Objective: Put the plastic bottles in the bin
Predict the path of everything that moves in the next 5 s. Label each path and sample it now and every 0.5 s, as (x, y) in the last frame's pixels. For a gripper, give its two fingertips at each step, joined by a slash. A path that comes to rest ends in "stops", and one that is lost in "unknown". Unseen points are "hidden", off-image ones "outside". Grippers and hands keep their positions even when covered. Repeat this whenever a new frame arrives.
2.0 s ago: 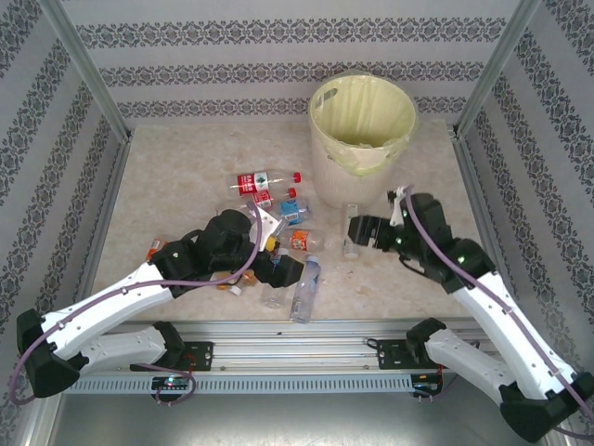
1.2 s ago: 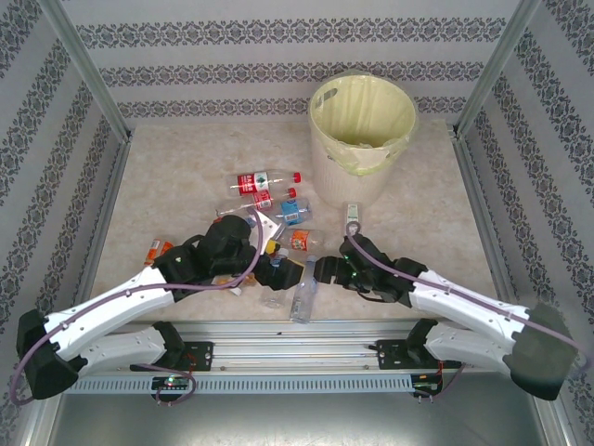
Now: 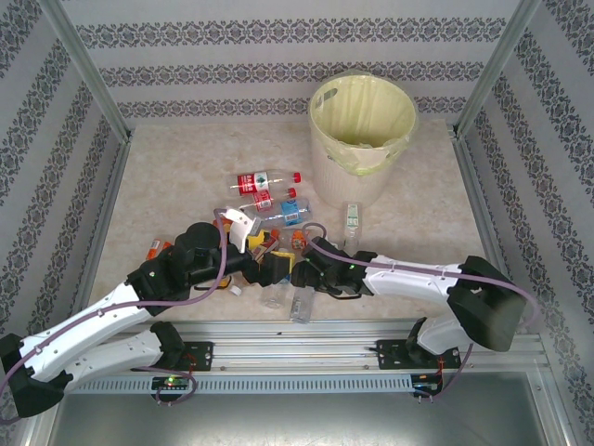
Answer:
clear unlabeled bottle: (305, 289) (308, 285) (322, 263) (331, 191) (361, 108) (361, 88) hidden hidden hidden hidden hidden
robot's left gripper: (270, 236)/(294, 256) (274, 238)/(297, 258) (278, 234)/(300, 257) (289, 230)/(310, 254) (296, 228)/(316, 250) (295, 230)/(315, 251) (293, 235)/(315, 254) (292, 237)/(314, 256) (290, 240)/(312, 259) stops
robot's right gripper: (297, 278)/(319, 283) (304, 274)/(318, 277) (317, 253)/(330, 254) (326, 182)/(340, 182) (358, 97)/(373, 98) (358, 78)/(373, 79) (363, 102)/(378, 103) (356, 105)/(382, 107) (356, 134)/(383, 134) (351, 220)/(373, 220) (345, 231)/(370, 232)

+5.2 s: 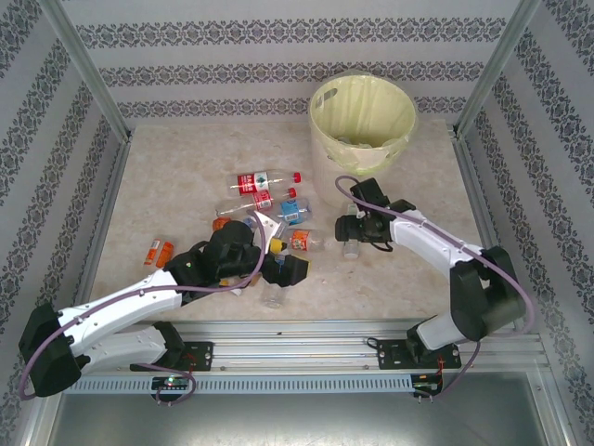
clear bottle with white-green label: (352, 230) (354, 230) (357, 229) (364, 210) (366, 151) (370, 98) (368, 107) (366, 121) hidden hidden hidden
robot's left gripper: (287, 246)/(310, 263) (288, 245)/(311, 261) (290, 244)/(312, 260) (291, 243)/(313, 259) (292, 243)/(314, 259) (294, 244)/(316, 260) (290, 243)/(314, 259) (284, 241)/(308, 258) (278, 247)/(304, 262) (258, 266)/(287, 274) (256, 282)/(285, 288)
robot's right gripper: (342, 232)/(368, 233) (339, 225)/(362, 227) (349, 227)/(366, 227) (356, 212)/(373, 211) (358, 149)/(376, 148) (364, 94)/(382, 96) (363, 103)/(380, 106) (355, 110)/(382, 115) (360, 128)/(390, 131) (345, 195)/(374, 193) (345, 222)/(372, 222)

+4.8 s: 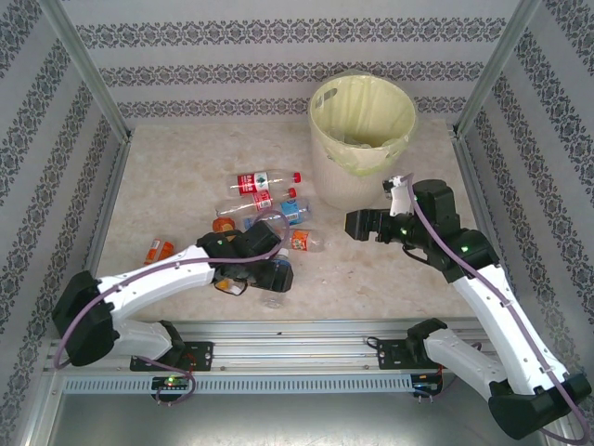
blue-label bottle with white cap: (277, 280) (281, 280) (284, 280) (285, 280) (292, 269) (309, 247) (316, 237) (318, 234) (348, 190) (369, 121) (374, 102)
robot's left gripper: (257, 276)/(285, 282) (259, 287)/(287, 292) (266, 289)/(288, 292) (268, 293)/(291, 297) (278, 287)/(296, 290) (305, 264)/(318, 267) (316, 255)/(327, 259) (314, 252)/(330, 257) (311, 231)/(334, 242) (302, 221)/(327, 234) (291, 227)/(318, 239)
robot's right gripper: (346, 219)/(373, 218) (346, 225)/(372, 225) (347, 227)/(373, 228) (348, 227)/(374, 228) (348, 232)/(373, 234) (323, 231)/(341, 238) (313, 226)/(329, 233) (314, 226)/(325, 231) (342, 187)/(355, 191) (361, 105)/(381, 109) (370, 87)/(391, 91)

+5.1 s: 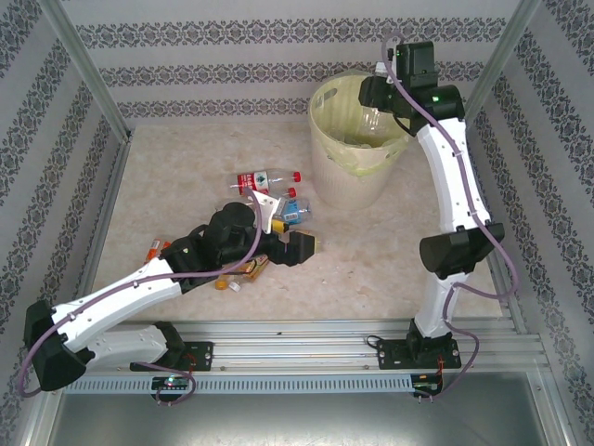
blue-label bottle with white cap: (374, 100) (357, 143) stops
clear bottle with orange label and cap: (300, 240) (300, 240) (300, 240) (300, 240) (300, 240) (299, 242) (301, 240) (312, 218) (307, 209) (298, 210) (296, 211)
robot's left gripper: (290, 227)/(316, 240) (275, 237)/(304, 251) (284, 236)/(308, 258) (300, 227)/(315, 254) (308, 237)/(316, 263) (311, 237)/(317, 261) (316, 234)/(321, 253) (331, 203)/(342, 219) (312, 181)/(330, 178) (295, 199)/(308, 186) (296, 197)/(305, 184)
robot's right gripper: (368, 92)/(389, 96) (360, 103)/(390, 108) (363, 147)/(392, 151) (357, 210)/(380, 213) (369, 224)/(392, 230) (372, 229)/(395, 236) (373, 230)/(395, 237) (370, 233)/(391, 239) (351, 233)/(370, 237) (315, 228)/(336, 229) (305, 228)/(326, 228)

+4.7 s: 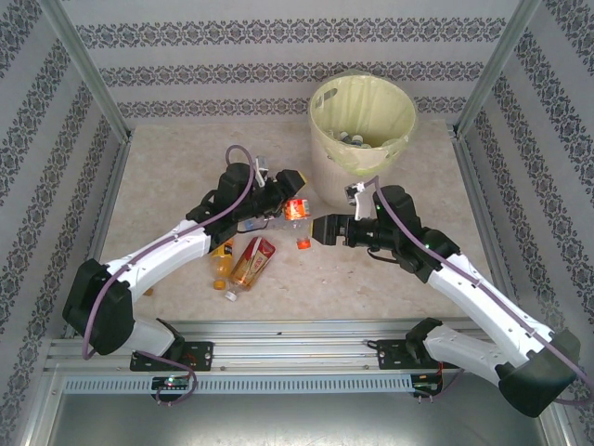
clear bottle with orange label and cap: (296, 210) (296, 212) (296, 213) (296, 214) (302, 208) (325, 180) (349, 152) (364, 110) (356, 102) (342, 120) (337, 130)
robot's left gripper: (295, 195)/(305, 181) (295, 197)/(305, 184) (295, 202)/(304, 188) (295, 202)/(304, 188) (296, 201)/(305, 186) (295, 194)/(307, 173) (286, 186)/(300, 178) (268, 201)/(289, 203) (256, 217)/(279, 220) (246, 219)/(272, 224) (245, 216)/(271, 226)
robot's right gripper: (311, 227)/(332, 227) (303, 229)/(325, 228) (293, 227)/(316, 224) (289, 227)/(311, 224) (289, 226)/(304, 224) (300, 221)/(313, 220) (337, 180)/(351, 180) (351, 118)/(368, 121) (345, 103)/(361, 105) (338, 115)/(363, 119) (346, 120)/(376, 122)

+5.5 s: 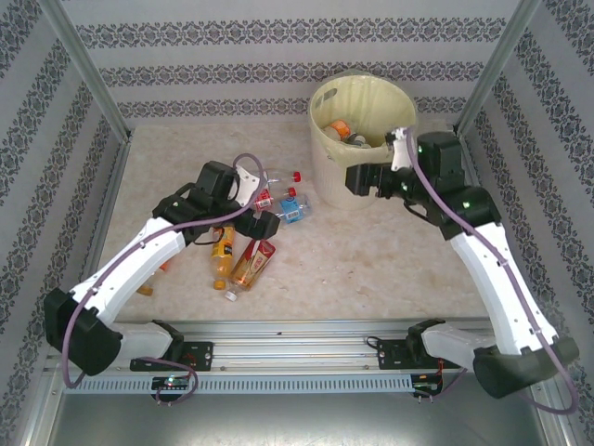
blue-label bottle with blue cap: (280, 216) (280, 216) (280, 216) (280, 215) (282, 217) (284, 217) (286, 200) (288, 188) (294, 196) (300, 204) (304, 210)
robot's left gripper: (248, 207)/(276, 223) (253, 203)/(280, 221) (262, 206)/(281, 224) (264, 209)/(281, 225) (264, 213)/(281, 230) (268, 218)/(282, 231) (270, 210)/(285, 221) (275, 192)/(291, 199) (280, 217)/(294, 216) (295, 223)/(307, 223) (300, 224)/(313, 224)
robot's right gripper: (348, 172)/(377, 170) (350, 211)/(377, 210) (350, 219)/(376, 217) (351, 220)/(378, 219) (351, 220)/(378, 220) (351, 221)/(378, 221) (352, 222)/(379, 223) (350, 216)/(373, 220) (317, 204)/(337, 210) (298, 190)/(317, 196) (301, 190)/(315, 193)

